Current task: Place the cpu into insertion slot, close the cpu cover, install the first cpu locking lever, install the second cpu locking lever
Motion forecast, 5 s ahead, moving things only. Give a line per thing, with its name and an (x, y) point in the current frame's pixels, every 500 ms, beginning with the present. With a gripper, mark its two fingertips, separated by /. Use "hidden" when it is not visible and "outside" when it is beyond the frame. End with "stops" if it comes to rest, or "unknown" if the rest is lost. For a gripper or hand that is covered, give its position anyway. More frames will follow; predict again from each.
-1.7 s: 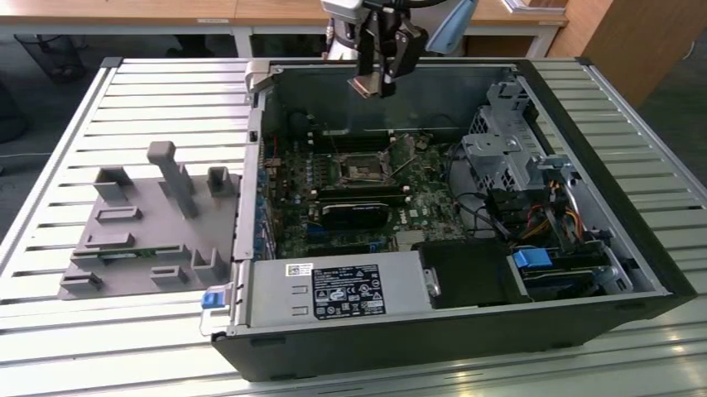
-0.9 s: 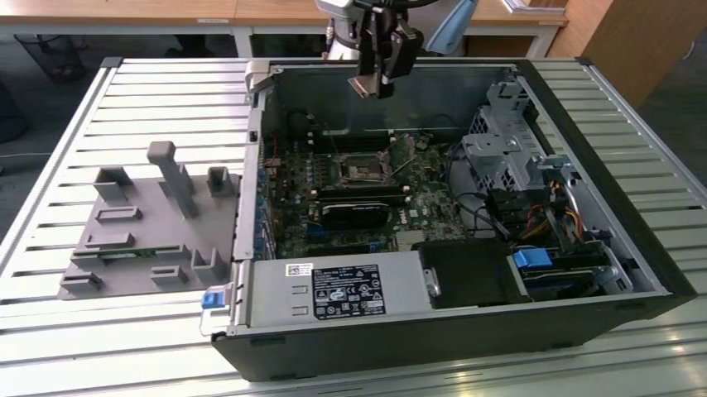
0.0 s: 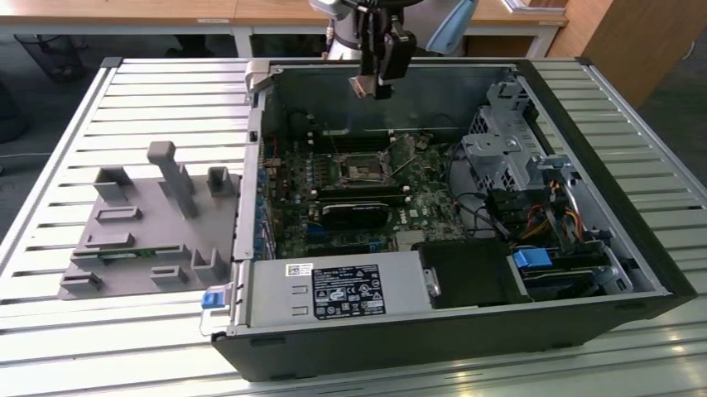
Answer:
square silver CPU: (368, 86) (367, 87) (367, 89) (367, 92) (367, 96) (367, 100) (367, 104) (366, 108) (365, 112) stops
gripper: (381, 100)/(370, 81) (380, 101)/(371, 81) (380, 103)/(372, 83) (380, 105)/(373, 85) (380, 110)/(373, 90) (380, 115)/(372, 95) (379, 120)/(372, 100) (378, 123)/(371, 104) (378, 126)/(371, 107) stops

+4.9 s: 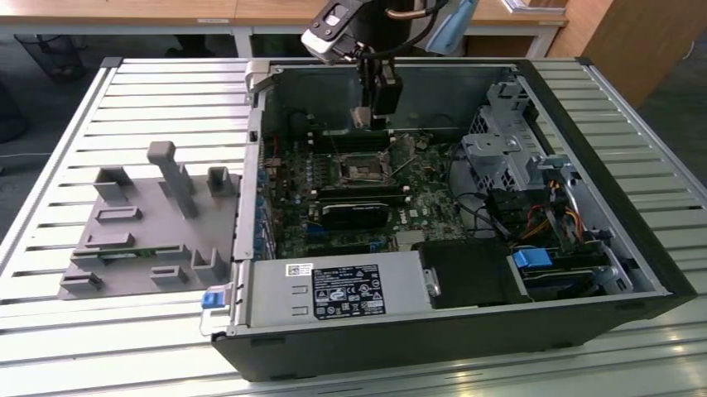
square silver CPU: (365, 117) (365, 119) (365, 121) (365, 123) (365, 125) (364, 128) (363, 131) (363, 133) (363, 136) stops
gripper: (377, 131)/(370, 112) (376, 134)/(370, 114) (376, 136)/(369, 116) (375, 137)/(369, 117) (375, 138)/(368, 119) (374, 141)/(368, 121) (374, 144)/(367, 125) (373, 147)/(367, 128) (373, 149)/(367, 130) stops

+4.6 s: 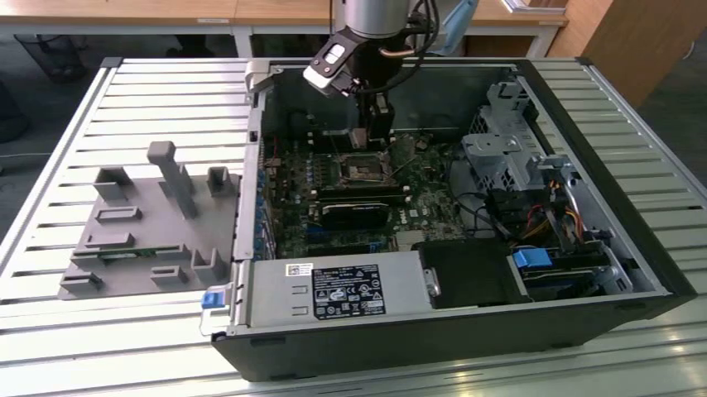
square silver CPU: (362, 139) (362, 140) (361, 142) (361, 143) (361, 144) (361, 145) (361, 147) (361, 149) (360, 151) stops
gripper: (373, 152)/(366, 133) (372, 154)/(366, 135) (372, 155)/(366, 136) (372, 157)/(366, 138) (371, 158)/(366, 139) (371, 159)/(366, 140) (372, 160)/(367, 141) (372, 161)/(367, 142) (370, 164)/(366, 145) stops

